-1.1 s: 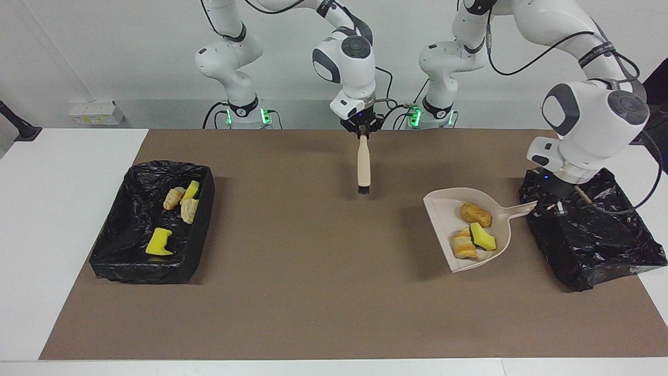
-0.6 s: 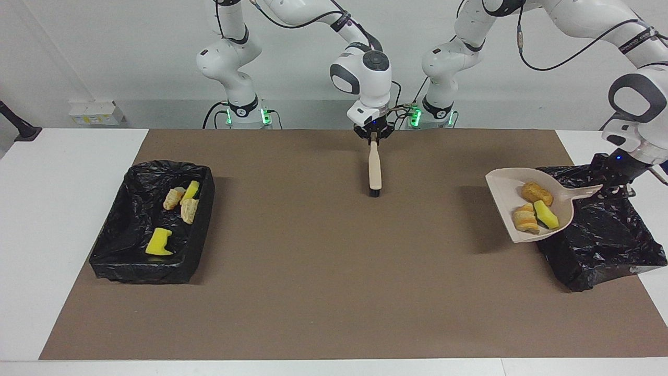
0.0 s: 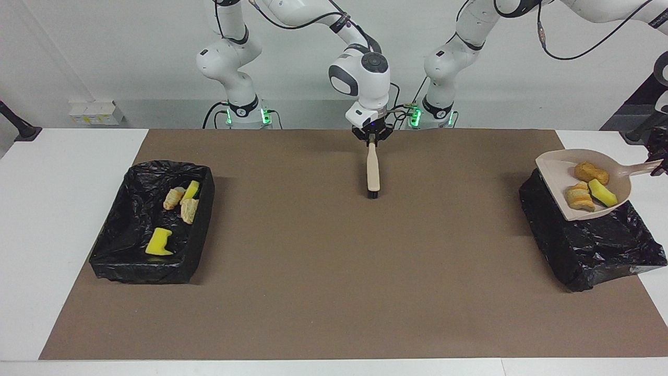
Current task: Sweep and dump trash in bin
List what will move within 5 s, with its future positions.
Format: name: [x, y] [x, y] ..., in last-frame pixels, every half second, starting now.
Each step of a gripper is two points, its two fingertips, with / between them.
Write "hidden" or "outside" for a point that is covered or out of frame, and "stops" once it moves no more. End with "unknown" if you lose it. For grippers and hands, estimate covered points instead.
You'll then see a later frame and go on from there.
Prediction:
beige dustpan: [587, 184] [614, 192] [634, 193] [634, 180] [589, 200] [517, 226] [444, 263] [382, 266] [365, 262] stops
brown oval bread roll: [591, 172] [600, 184] [577, 204] [589, 210] hidden [589, 210] stops
yellow sponge piece: [602, 192] [619, 206] [607, 228] [602, 231] hidden [602, 231] stops
ridged bread wedge: [580, 196] [595, 211] [580, 227] [572, 229] stops
robot's left gripper: [652, 164]/[659, 173] outside outside outside [643, 149]/[655, 156] [547, 171]/[559, 176] [456, 211]/[467, 215] [383, 217]/[393, 219] [366, 214]/[379, 215] [433, 230]/[466, 227] [497, 213]/[532, 211]
robot's right gripper: [369, 146]/[376, 146] [365, 146]/[379, 146] [362, 148]/[382, 148] [323, 146]/[352, 148] [248, 135]/[281, 139] [207, 127]/[244, 130] [184, 130]/[223, 133] [178, 132]/[216, 134] stops

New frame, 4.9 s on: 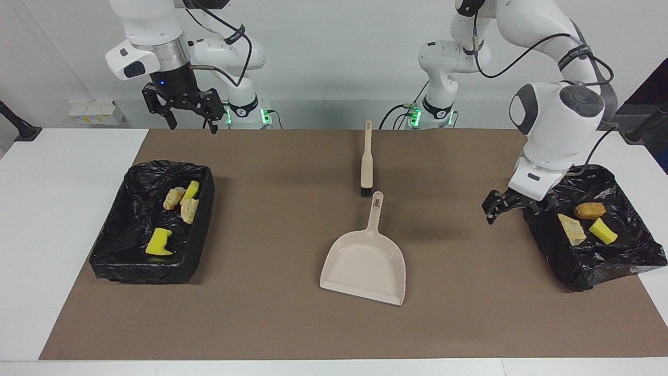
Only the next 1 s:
robot's left gripper: [493, 219]/[527, 217] [510, 160]/[547, 161] [507, 152]/[542, 154]

